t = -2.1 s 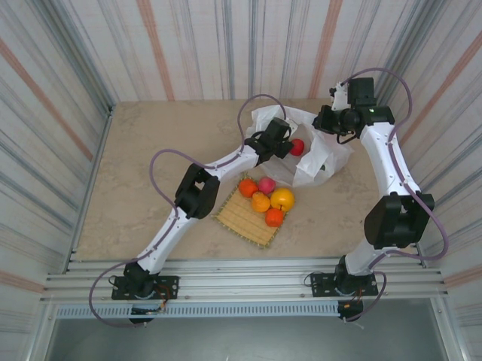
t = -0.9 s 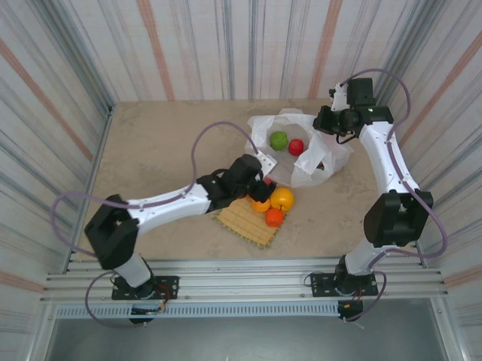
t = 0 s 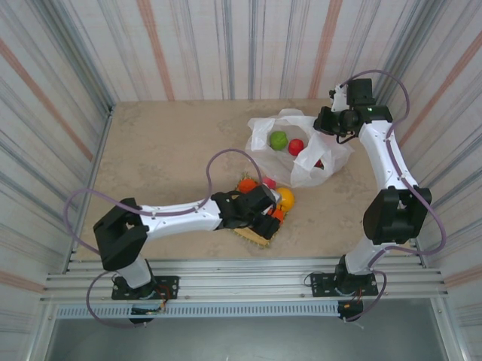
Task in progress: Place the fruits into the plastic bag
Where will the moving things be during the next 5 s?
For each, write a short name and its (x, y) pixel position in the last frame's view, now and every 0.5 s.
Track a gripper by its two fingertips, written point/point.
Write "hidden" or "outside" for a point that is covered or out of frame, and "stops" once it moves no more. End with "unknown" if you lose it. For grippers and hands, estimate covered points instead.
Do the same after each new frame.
small red-orange tangerine: (274, 217) (276, 217) (277, 217) hidden (276, 188) (283, 152) (296, 144) (297, 136) (299, 131) stops
robot's left gripper: (258, 215)/(277, 227) (265, 215)/(284, 227) (267, 214)/(284, 224) (268, 215)/(282, 223) (262, 180)/(275, 185) (275, 152)/(288, 158) (283, 139)/(296, 146) (284, 128)/(297, 135) (285, 123)/(299, 130) (282, 126)/(298, 134) (286, 142)/(302, 153)

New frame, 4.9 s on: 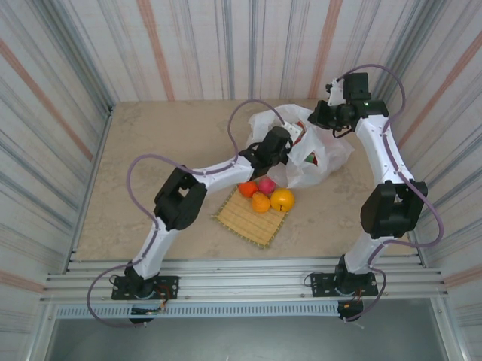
robot's left gripper: (284, 138)/(300, 148) (268, 154)/(284, 165) (237, 169)/(256, 177) (230, 178)/(250, 182) (237, 181)/(256, 183) (238, 182)/(256, 184) (236, 186)/(254, 188) (235, 188)/(254, 191) (234, 189)/(252, 193) (235, 189)/(250, 192) (233, 182)/(248, 185)

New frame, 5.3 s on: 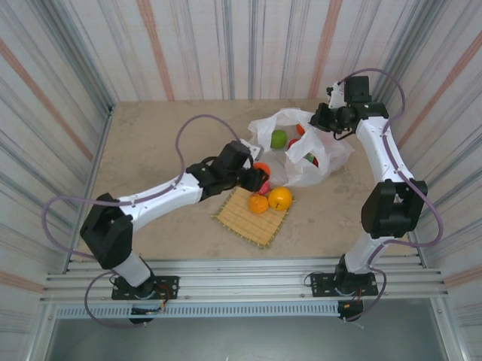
red-orange tangerine: (261, 171) (276, 156) (281, 148) (291, 137) (295, 133) stops
robot's left gripper: (252, 171)/(266, 177) (269, 156)/(282, 161) (273, 147)/(286, 152) (278, 131)/(292, 137) (282, 126)/(296, 131) (281, 127)/(298, 133) (277, 137)/(294, 144) (267, 154)/(283, 163) (246, 183)/(264, 191) (245, 198)/(264, 206) (250, 202)/(267, 210)

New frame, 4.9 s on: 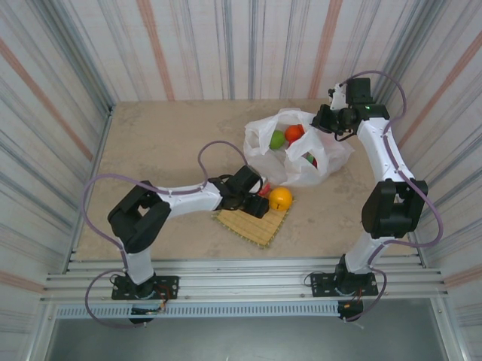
orange: hidden hidden (259, 190) (269, 168) (280, 149) (290, 134) (293, 129) (287, 141) (281, 153) stops
robot's left gripper: (249, 201)/(267, 209) (250, 202)/(265, 208) (250, 185)/(265, 192) (265, 163)/(280, 169) (274, 146)/(288, 151) (282, 128)/(297, 133) (282, 126)/(298, 130) (278, 131)/(297, 137) (273, 142)/(292, 150) (262, 159)/(280, 168) (227, 151)/(248, 156)

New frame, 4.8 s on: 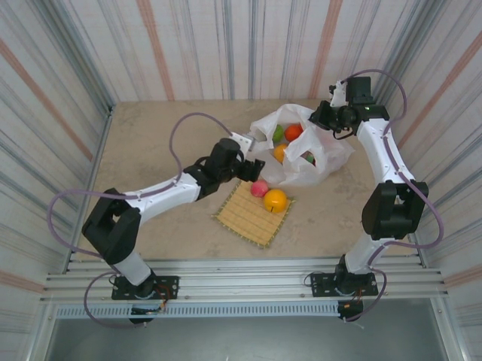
white plastic bag: (299, 147) (298, 146) (299, 146) (298, 143) (298, 140) (294, 142) (288, 147) stops
red-orange tangerine: (294, 132) (294, 132) (294, 132) (289, 135) (285, 137) (283, 141) (282, 144) stops
orange: (282, 153) (282, 153) (282, 153) (289, 145) (296, 137) hidden hidden hidden hidden hidden hidden
green fruit: (276, 133) (276, 133) (276, 133) (274, 136) (273, 138) (269, 141) (266, 144) stops
robot's left gripper: (243, 155)/(263, 163) (231, 159)/(251, 163) (250, 158)/(259, 159) (263, 143)/(263, 143) (270, 127)/(270, 127) (248, 150)/(253, 150) (234, 179)/(251, 183) (244, 187)/(260, 193) (249, 184)/(265, 188) (251, 185)/(267, 189) (248, 188)/(261, 192)
robot's right gripper: (309, 118)/(309, 118) (310, 118)/(310, 118) (310, 118)/(310, 118) (317, 113)/(317, 113) (330, 104)/(330, 104) (315, 111)/(315, 111) (310, 115)/(310, 115) stops

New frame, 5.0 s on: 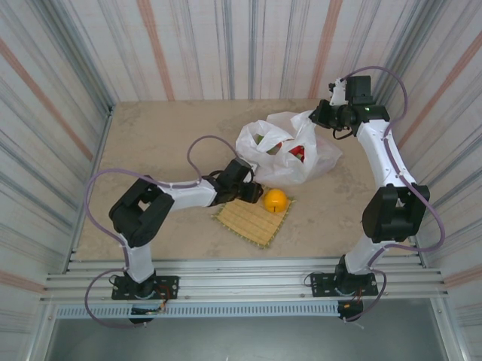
pink peach: hidden (258, 174) (268, 148) hidden hidden hidden hidden (279, 151) (277, 154) stops
robot's left gripper: (248, 188)/(261, 192) (253, 172)/(265, 176) (262, 144)/(275, 147) (275, 142)/(288, 146) (280, 142)/(294, 147) (275, 142)/(292, 148) (269, 146)/(287, 155) (260, 153)/(276, 161) (251, 164)/(266, 173) (259, 192)/(277, 206) (265, 190)/(285, 201)

